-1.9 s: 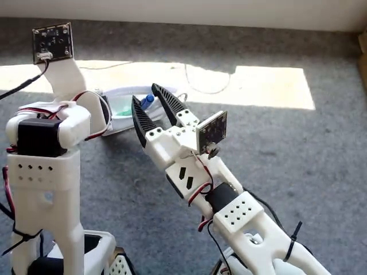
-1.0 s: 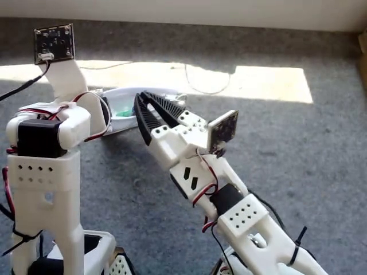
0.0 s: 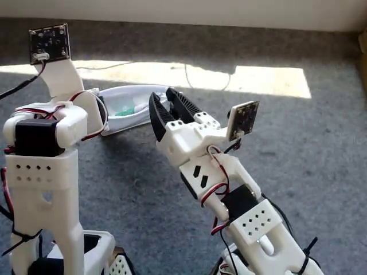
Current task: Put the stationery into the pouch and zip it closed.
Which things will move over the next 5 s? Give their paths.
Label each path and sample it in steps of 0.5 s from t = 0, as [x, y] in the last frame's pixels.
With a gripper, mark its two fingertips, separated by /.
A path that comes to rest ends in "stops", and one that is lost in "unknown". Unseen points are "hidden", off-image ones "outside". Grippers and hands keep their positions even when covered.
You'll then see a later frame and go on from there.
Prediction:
right gripper: [153, 92]/[169, 88] [178, 80]/[181, 80] [190, 87]/[194, 87] [181, 97]/[193, 93] [172, 108]/[193, 99] [165, 116]/[192, 104] [165, 114]/[187, 106] [164, 111]/[182, 107] [165, 111]/[180, 107] [166, 113]/[181, 107] [168, 117]/[184, 110]

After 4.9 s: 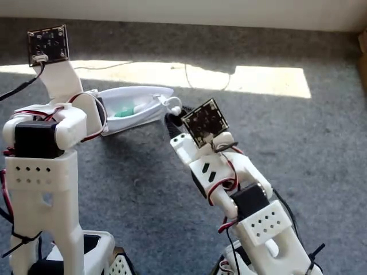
clear zip pouch with white trim: [135, 109] [139, 114] [153, 115] [184, 115] [203, 123] [203, 133] [203, 131] [203, 128] stops
blue marker: hidden [134, 123] [147, 117] hidden hidden [211, 123] [207, 123] [209, 120] stops
green and white glue stick: [127, 112] [127, 116] [143, 106] hidden hidden [195, 117] stops
left gripper: [99, 111]/[104, 111] [103, 104]/[108, 104] [134, 87]/[138, 89] [183, 103]/[187, 106] [213, 113]/[217, 116] [196, 111]/[206, 118] [163, 112]/[185, 132] [150, 125]/[178, 160] [157, 139]/[183, 170] [171, 143]/[189, 171] [181, 143]/[191, 165]
right gripper: [167, 114]/[182, 107] [169, 142]/[179, 135] [177, 160]/[187, 153] [180, 165]/[192, 157] [181, 169]/[195, 160] [185, 167]/[198, 159] [192, 162]/[206, 154] [195, 157]/[211, 149] stops

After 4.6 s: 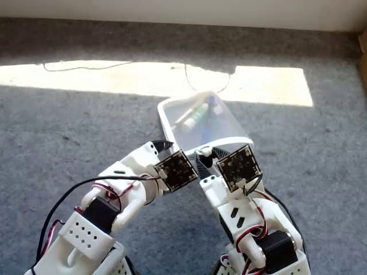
blue marker: [209, 120] [209, 120] [207, 117] [204, 117] [201, 118] [197, 120] [193, 122] [193, 123] [195, 125] stops
green and white glue stick: [196, 117] [196, 117] [195, 116] [193, 117] [191, 119] [187, 122] [183, 125] [183, 126] [186, 126] stops
left gripper: [174, 143]/[190, 171] [182, 143]/[192, 164] [186, 144]/[190, 159] [188, 145]/[190, 157] [188, 144]/[190, 155] [184, 145]/[186, 154] [179, 146]/[182, 154] [180, 146]/[182, 154] [181, 145]/[184, 154] stops
right gripper: [196, 156]/[212, 148] [197, 158]/[212, 150] [203, 154]/[219, 147] [212, 146]/[227, 139] [223, 137]/[238, 131] [232, 133]/[248, 127] [239, 130]/[256, 124] [249, 127]/[267, 122] [259, 125]/[277, 121] [264, 125]/[281, 120] [267, 125]/[285, 120]

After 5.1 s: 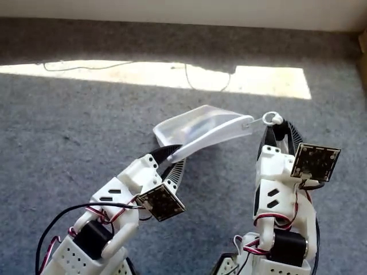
clear zip pouch with white trim: [201, 130] [195, 127] [192, 128] [190, 133] [193, 144] [191, 147] [187, 146] [184, 145] stops
blue marker: [197, 126] [192, 124] [189, 125] [187, 128] [188, 136] [186, 138] [185, 136] [183, 134] [186, 136] stops
green and white glue stick: [188, 127] [183, 125] [182, 126] [181, 128] [182, 134] [180, 136] [178, 134] [177, 131] [176, 133] [176, 136] [176, 136]
left gripper: [183, 145]/[186, 154] [175, 142]/[179, 151] [170, 145]/[173, 153] [167, 152]/[170, 159] [168, 162]/[170, 169] [163, 167]/[165, 173] [151, 164]/[163, 175] [138, 160]/[162, 176] [124, 155]/[158, 174] [115, 153]/[145, 166] [102, 153]/[108, 154]
right gripper: [268, 125]/[286, 120] [286, 127]/[311, 131] [285, 142]/[312, 145] [271, 159]/[286, 159] [248, 169]/[254, 168] [237, 177]/[242, 174] [235, 174]/[239, 172] [234, 170]/[238, 167] [234, 168]/[239, 166] [236, 176]/[240, 173] [235, 184]/[240, 182]

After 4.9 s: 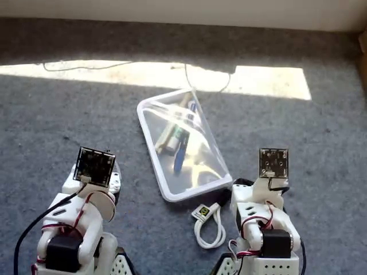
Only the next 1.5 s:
left gripper: [103, 151]/[110, 151] [97, 164]/[104, 165] [98, 168]/[104, 169] [99, 179]/[106, 180]
right gripper: [235, 182]/[240, 179] [236, 196]/[241, 194] stops

